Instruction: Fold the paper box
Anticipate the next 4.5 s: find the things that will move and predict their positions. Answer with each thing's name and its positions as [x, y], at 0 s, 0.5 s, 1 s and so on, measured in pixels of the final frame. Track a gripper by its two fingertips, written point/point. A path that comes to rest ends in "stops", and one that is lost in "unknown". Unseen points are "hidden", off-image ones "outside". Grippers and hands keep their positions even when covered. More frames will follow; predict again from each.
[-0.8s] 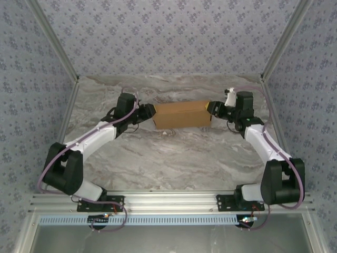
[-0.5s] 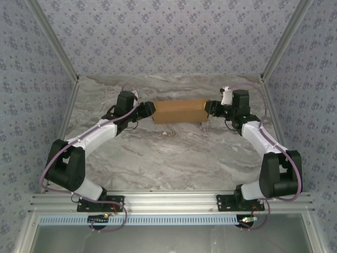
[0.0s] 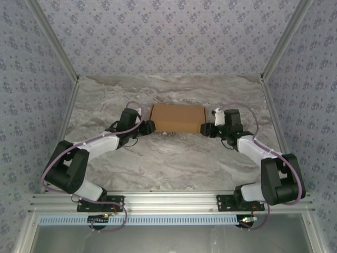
robot's left gripper: [149, 127]/[155, 126] [147, 136]/[156, 134] [145, 123]/[156, 121] [150, 127]/[160, 124] [135, 120]/[149, 119] [94, 117]/[114, 113] [93, 124]/[112, 122] stops
robot's right gripper: [200, 127]/[206, 127] [199, 134]/[209, 133] [199, 123]/[210, 124] [196, 121]/[205, 122] [206, 109]/[220, 109] [233, 120]/[253, 123] [236, 124]/[255, 127] [230, 121]/[249, 123] [225, 122]/[242, 123] [225, 121]/[242, 122]

